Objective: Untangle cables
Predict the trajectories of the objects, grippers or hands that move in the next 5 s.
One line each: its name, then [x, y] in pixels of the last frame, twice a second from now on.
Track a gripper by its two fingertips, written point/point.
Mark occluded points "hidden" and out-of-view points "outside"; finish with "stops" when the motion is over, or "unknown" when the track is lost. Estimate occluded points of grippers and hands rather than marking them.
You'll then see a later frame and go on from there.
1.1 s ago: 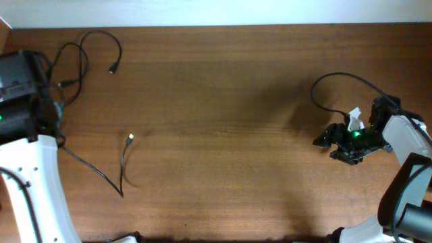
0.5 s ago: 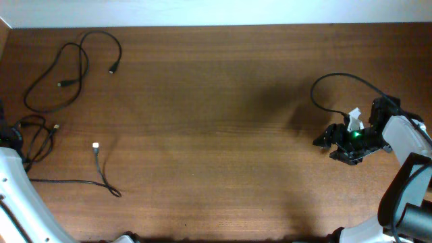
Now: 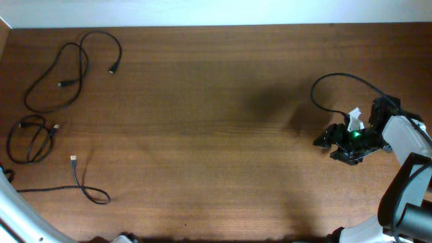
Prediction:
black USB cable with silver plug: [46, 188] [57, 187] stops
robot's left gripper: outside [1, 217]/outside [71, 142]/[98, 113] [140, 126]/[176, 113] [142, 125]/[178, 112] [151, 123]/[184, 125] [140, 137]/[171, 145] [115, 150]/[150, 145] stops
robot's right gripper: [314, 144]/[329, 155] [314, 144]/[329, 155] [315, 142]/[330, 154] [316, 139]/[331, 150] [316, 139]/[331, 150] [316, 139]/[331, 150] [316, 139]/[331, 150] [316, 139]/[331, 150] [317, 139]/[332, 150] [344, 124]/[365, 133] [361, 101]/[395, 101]

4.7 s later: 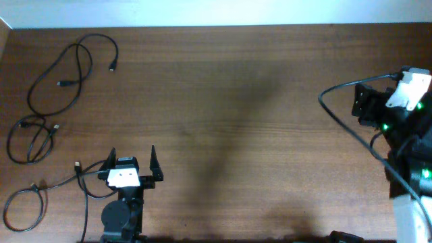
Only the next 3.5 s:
robot's right gripper: [360, 84]/[387, 88] [347, 121]/[379, 120] [321, 146]/[359, 145] stops

